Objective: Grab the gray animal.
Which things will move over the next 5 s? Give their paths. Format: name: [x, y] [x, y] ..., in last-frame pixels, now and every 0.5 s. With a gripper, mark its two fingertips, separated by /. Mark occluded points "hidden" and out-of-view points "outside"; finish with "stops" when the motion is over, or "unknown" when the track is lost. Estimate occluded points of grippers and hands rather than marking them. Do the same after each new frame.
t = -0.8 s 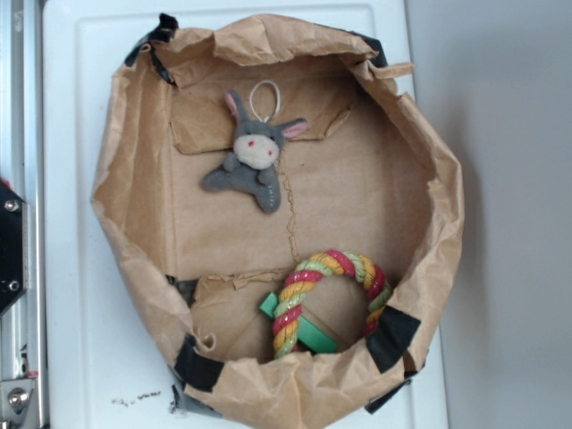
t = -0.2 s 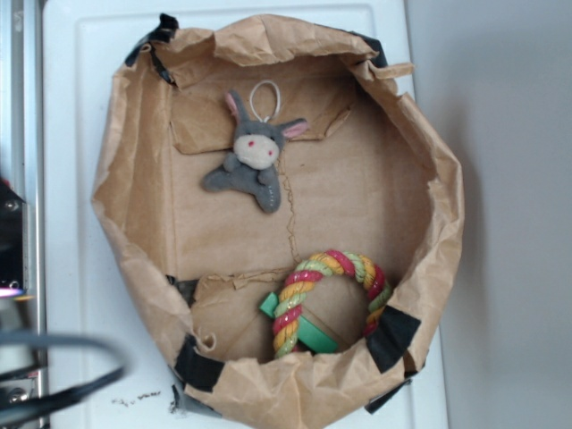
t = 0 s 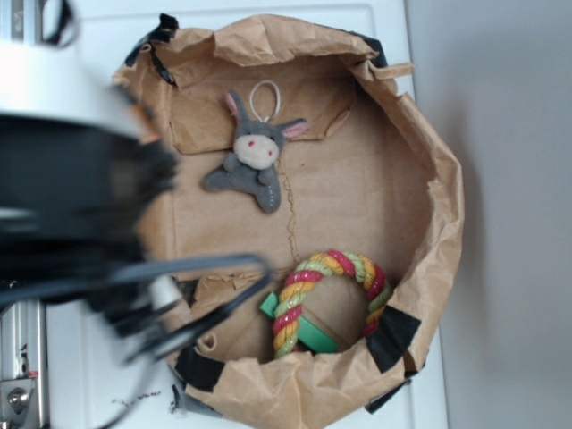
gray plush donkey: [252, 161] [252, 161] hidden hidden [256, 159] [256, 168] [256, 177] [256, 175] [256, 175] [256, 175] [253, 171]
robot's right gripper: [88, 174]/[139, 293] [120, 159]/[184, 266] [225, 165]/[298, 243] [250, 152]/[311, 213] [265, 130]/[324, 181] [274, 137]/[319, 173] [282, 156]/[302, 175] [266, 162]/[284, 179] [250, 147]/[288, 183] [244, 149]/[314, 201] [239, 151]/[302, 194]

